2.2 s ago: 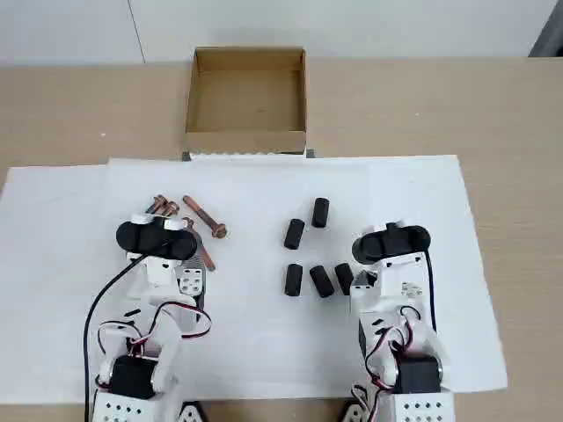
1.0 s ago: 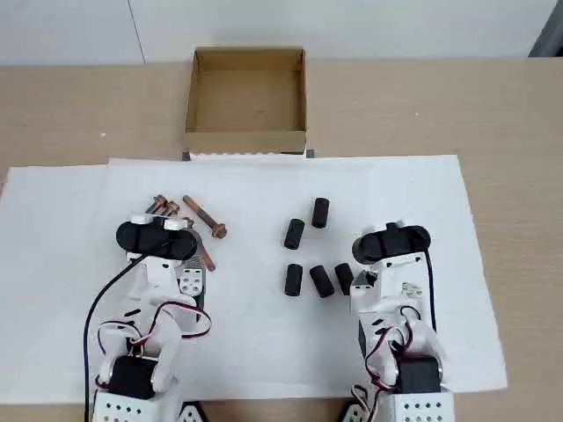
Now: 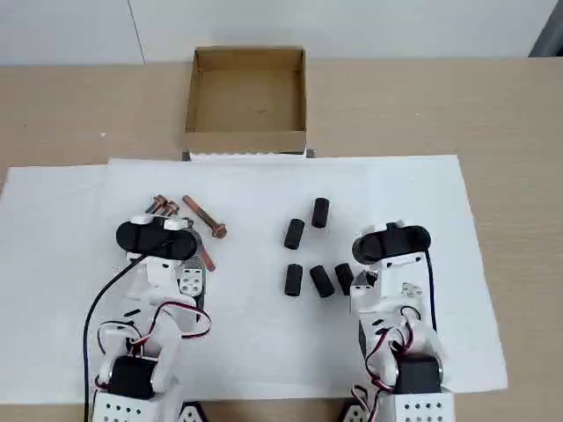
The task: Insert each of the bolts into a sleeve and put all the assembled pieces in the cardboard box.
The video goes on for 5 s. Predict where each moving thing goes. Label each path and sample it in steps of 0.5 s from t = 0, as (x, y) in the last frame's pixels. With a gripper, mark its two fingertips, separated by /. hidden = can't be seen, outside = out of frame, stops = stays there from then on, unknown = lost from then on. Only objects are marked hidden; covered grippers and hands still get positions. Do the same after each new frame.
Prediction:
left gripper: (179, 226)/(187, 226) (179, 222)/(188, 222) (179, 226)/(190, 227) (145, 214)/(159, 215) (128, 215)/(144, 215) (124, 218)/(143, 218) (128, 224)/(151, 223) (134, 228)/(160, 226) stops
right gripper: (364, 256)/(373, 253) (364, 256)/(373, 253) (364, 256)/(373, 253) (364, 256)/(373, 253) (366, 255)/(375, 252) (370, 242)/(382, 239) (355, 211)/(374, 207) (320, 193)/(347, 190) (304, 199)/(333, 200) (300, 207)/(328, 207) (303, 209)/(330, 210)

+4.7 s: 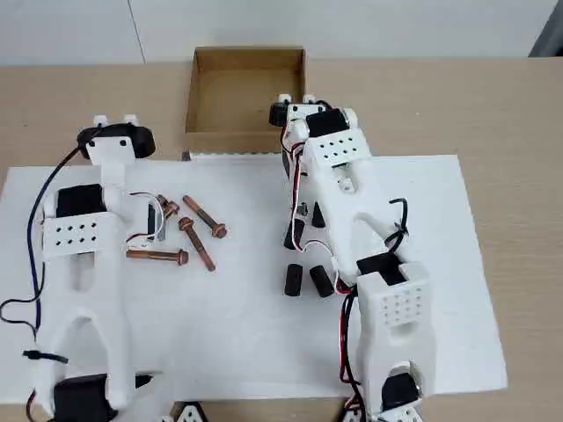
black sleeve: (320, 213) (320, 213) (322, 213) (338, 208) (358, 202) (374, 200) (382, 207) (391, 214) stops
left gripper: (135, 226)/(160, 224) (135, 226)/(160, 224) (135, 226)/(160, 224) (135, 221)/(159, 220) (135, 214)/(158, 216) (138, 210)/(161, 214) (147, 208)/(170, 216) (157, 207)/(179, 219) (155, 211)/(176, 223) (153, 215)/(173, 228) (158, 214)/(168, 223)
right gripper: (300, 209)/(327, 209) (304, 209)/(333, 211) (310, 214)/(333, 215) (328, 209)/(349, 210) (348, 202)/(369, 204) (363, 200)/(385, 203) (371, 207)/(393, 210) (379, 213)/(401, 217) stops

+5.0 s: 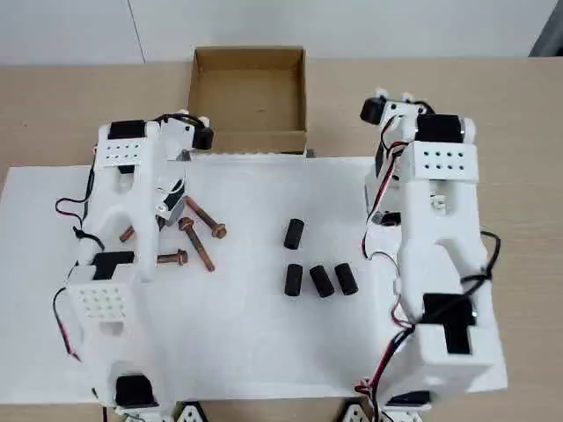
black sleeve: (392, 211) hidden (406, 227) (369, 237) (332, 248) (295, 258) (285, 262) (275, 266) stops
copper-colored bolt: (156, 224) hidden (139, 208) (157, 215) (175, 222) (193, 229) (213, 234) (234, 239) (249, 244) (263, 257) (274, 269)
left gripper: (158, 214)/(168, 223) (149, 180)/(161, 188) (136, 192)/(152, 199) (149, 200)/(164, 203) (162, 208)/(177, 207) (174, 216)/(189, 212) (194, 220)/(211, 216) (215, 223)/(233, 219) (230, 227)/(250, 224) (244, 241)/(264, 240) (242, 254)/(261, 254)
right gripper: (381, 210)/(403, 215) (396, 188)/(419, 190) (395, 229)/(418, 229) (358, 240)/(380, 237) (322, 252)/(342, 244) (285, 264)/(304, 252) (276, 268)/(295, 256) (267, 273)/(285, 259) stops

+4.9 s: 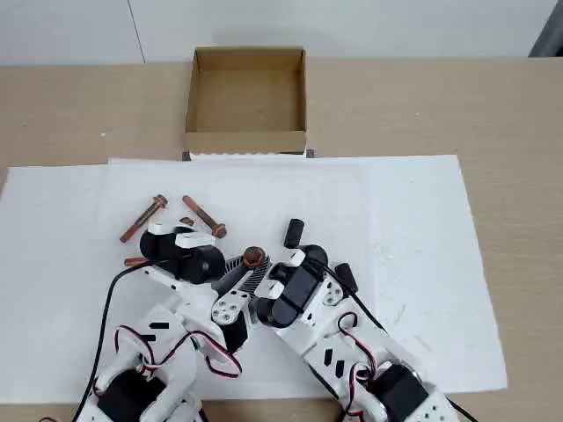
black sleeve: (269, 269) (284, 262) (298, 255) (307, 251) hidden (326, 133) hidden hidden hidden hidden (294, 111)
copper-colored bolt: (271, 271) (286, 264) (300, 257) (309, 252) hidden (327, 134) hidden hidden hidden hidden (294, 114)
left gripper: (247, 257)/(267, 256) (220, 245)/(237, 244) (194, 233)/(207, 233) (179, 231)/(189, 231) (182, 238)/(191, 239) stops
right gripper: (260, 277)/(278, 261) (275, 270)/(293, 255) (289, 263)/(308, 248) (310, 251)/(330, 239) (324, 206)/(345, 198) (309, 131)/(330, 124) (280, 107)/(298, 94) (283, 121)/(301, 107) (288, 125)/(309, 111) (293, 128)/(316, 115) (304, 155)/(330, 142)

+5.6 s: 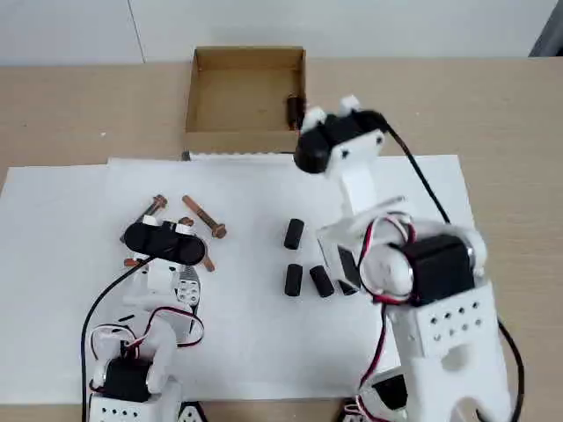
black sleeve: (346, 279) hidden hidden hidden hidden hidden hidden hidden (395, 244) (391, 257) (391, 260)
left gripper: (182, 239)/(191, 240) (182, 239)/(191, 240) (182, 239)/(191, 240) (182, 239)/(191, 240) (182, 239)/(191, 240) (182, 239)/(191, 240) (182, 239)/(191, 240) (183, 239)/(191, 240) (177, 242)/(187, 243) (137, 225)/(150, 228) (119, 215)/(135, 224)
right gripper: (327, 228)/(355, 216) (322, 267)/(349, 257) (325, 272)/(352, 263) (329, 277)/(354, 268) (333, 282)/(356, 274) (333, 269)/(356, 262) (334, 257)/(356, 250) (344, 235)/(366, 229) (377, 243)/(399, 240) (380, 260)/(403, 258) (379, 263)/(402, 261)

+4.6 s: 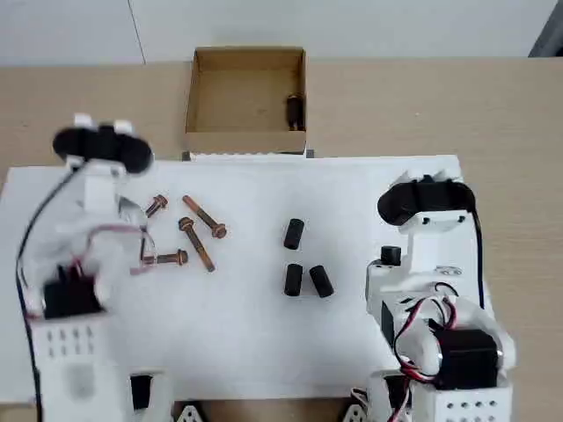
black sleeve: (391, 260) (391, 260) (386, 260) (385, 260) (385, 259) (389, 258) (397, 261) hidden hidden hidden (278, 261)
copper-colored bolt: (144, 219) (144, 219) (144, 219) (144, 219) (144, 218) (139, 207) hidden hidden (151, 236) (164, 236) (203, 229)
left gripper: (128, 221)/(141, 224) (117, 213)/(134, 224) (123, 204)/(141, 219) (132, 203)/(150, 217) (142, 206)/(154, 218) (141, 196)/(152, 205) (141, 187)/(153, 196) (145, 200)/(160, 206) (148, 215)/(166, 216) (144, 217)/(163, 213) (180, 215)/(200, 207)
right gripper: (379, 263)/(402, 261) (379, 263)/(402, 261) (375, 263)/(398, 261) (374, 262)/(397, 261) (374, 262)/(397, 260) (377, 261)/(400, 259) (384, 264)/(409, 262) (380, 265)/(405, 261) (367, 264)/(391, 257) (327, 262)/(347, 252) (286, 267)/(305, 253)

